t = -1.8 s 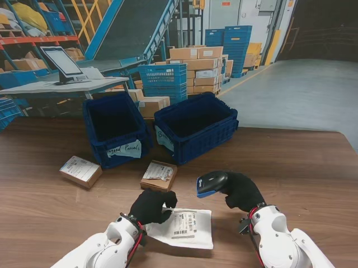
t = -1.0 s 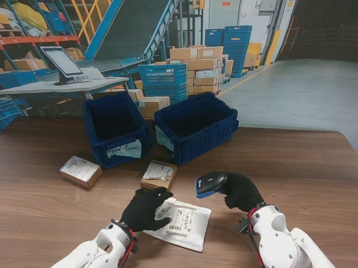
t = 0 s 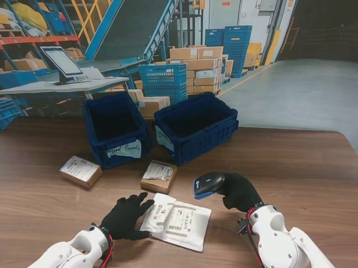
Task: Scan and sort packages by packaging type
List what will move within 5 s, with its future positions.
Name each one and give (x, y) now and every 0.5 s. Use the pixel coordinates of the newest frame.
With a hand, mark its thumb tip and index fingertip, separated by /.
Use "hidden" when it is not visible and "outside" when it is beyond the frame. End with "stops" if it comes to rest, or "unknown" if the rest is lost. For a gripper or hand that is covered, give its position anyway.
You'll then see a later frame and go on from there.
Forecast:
white padded mailer: (178, 222) (180, 224) (185, 224) (186, 221) (183, 218) (178, 207) (170, 191) (164, 169) (166, 144) (163, 129) (139, 119)
left hand: (150, 234)/(153, 202) (153, 241)/(162, 208) (155, 237)/(167, 209) (158, 224)/(168, 206) (158, 219)/(165, 202) (154, 207)/(159, 190) (145, 188)/(151, 172) (140, 165)/(143, 149) (142, 144)/(141, 128) (140, 134)/(138, 117) (117, 127)/(112, 110)

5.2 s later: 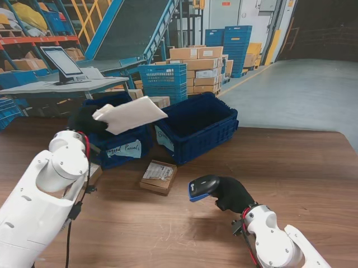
white padded mailer: (130, 115) (109, 116) (104, 114) (101, 113) (105, 116) (109, 118) (111, 119) (113, 118) (115, 129) (115, 132) (115, 132)
black and blue barcode scanner: (208, 189) (200, 188) (200, 187) (201, 186) (203, 187) (205, 188) (207, 188) (207, 189) (207, 188) (208, 187) (209, 186)
left hand: (107, 125)/(101, 108) (86, 125)/(80, 110) (82, 119)/(76, 104) (80, 114)/(75, 98) (84, 112)/(84, 94) (90, 110)/(91, 93) (96, 111)/(96, 94) (94, 107)/(92, 90) (93, 106)/(91, 88) (99, 114)/(92, 94) (113, 116)/(104, 97)
right hand: (210, 178)/(209, 193) (202, 176)/(202, 192) (202, 175)/(202, 191) (203, 175)/(202, 190) (205, 175)/(204, 191) (207, 176)/(207, 192) (209, 176)/(209, 192) (209, 177)/(209, 193) (209, 177)/(209, 192) (210, 176)/(210, 191) (211, 174)/(211, 190)

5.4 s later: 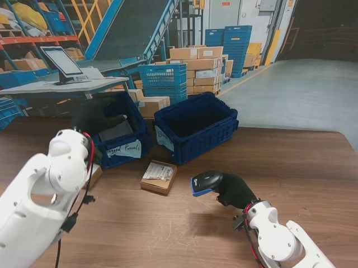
black and blue barcode scanner: (210, 185) (212, 184) (213, 182) (216, 179) (219, 175) (220, 175) (220, 175) stops
left hand: (125, 117)/(115, 99) (132, 142)/(125, 121) (140, 168)/(135, 144) (150, 184)/(149, 157) (161, 199)/(165, 168) (163, 198)/(168, 166) (162, 194)/(165, 163) (164, 189)/(164, 157) (164, 183)/(167, 152) (165, 185)/(169, 153) (163, 194)/(169, 162)
right hand: (213, 173)/(212, 189) (214, 172)/(213, 187) (216, 171)/(215, 186) (219, 168)/(217, 183) (222, 164)/(220, 179) (223, 163)/(221, 179) (224, 164)/(221, 180) stops

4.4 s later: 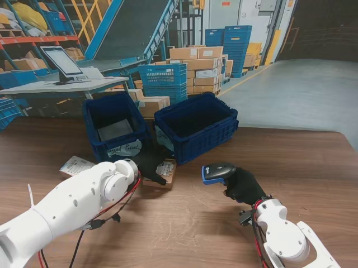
cardboard box with torn label: (158, 173) (157, 180) (158, 190) (158, 192) (157, 191) (151, 197) (147, 195) (147, 200) (152, 206) (161, 212) (168, 219)
left hand: (166, 183)/(169, 152) (164, 192)/(169, 160) (159, 204)/(169, 170) (157, 208)/(169, 174) (159, 208)/(168, 173) (156, 213)/(159, 176) (152, 213)/(154, 173) (153, 219)/(152, 177) (158, 226)/(158, 182) (166, 234)/(168, 189) (172, 239)/(177, 196)

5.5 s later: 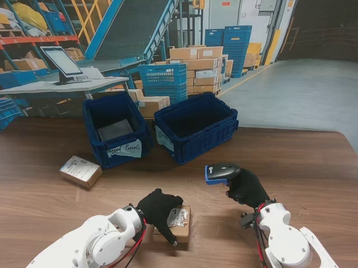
cardboard box with torn label: (172, 224) (172, 217) stops
black and blue barcode scanner: (225, 177) (225, 177) (224, 178) (222, 178) (219, 181) (211, 194) (206, 204) (202, 209) (199, 210) (196, 208) (196, 206)
left hand: (175, 243)/(182, 201) (175, 235)/(183, 197) (174, 229)/(181, 192) (174, 223)/(178, 186) (172, 219)/(174, 182) (166, 219)/(168, 183) (164, 219)/(166, 183) (164, 218)/(166, 183) (164, 218)/(165, 185) stops
right hand: (229, 166)/(226, 182) (229, 166)/(226, 182) (227, 166)/(225, 183) (225, 166)/(223, 183) (222, 169)/(220, 186) (214, 182)/(212, 199) (208, 191)/(207, 208) (204, 197)/(204, 213) (201, 197)/(201, 214) (198, 195)/(199, 212) (198, 193)/(199, 210)

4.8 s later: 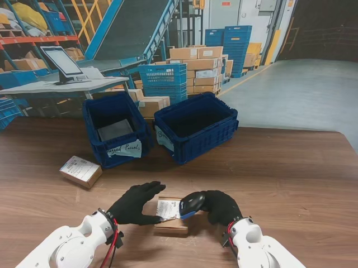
black and blue barcode scanner: (196, 207) (196, 206) (203, 198) (207, 194) (208, 193) (210, 193) (213, 193) stops
left hand: (162, 219)/(165, 186) (162, 221)/(165, 188) (164, 223)/(169, 188) (168, 227)/(171, 188) (170, 229)/(174, 190) (172, 232)/(176, 192) (174, 232)/(178, 192) (173, 232)/(180, 189) (173, 229)/(179, 190) (172, 231)/(173, 190) (172, 232)/(170, 190)
right hand: (198, 193)/(199, 210) (198, 193)/(199, 209) (205, 185)/(205, 202) (209, 181)/(209, 198) (211, 181)/(210, 197) (213, 180)/(212, 197) (215, 180)/(214, 197) stops

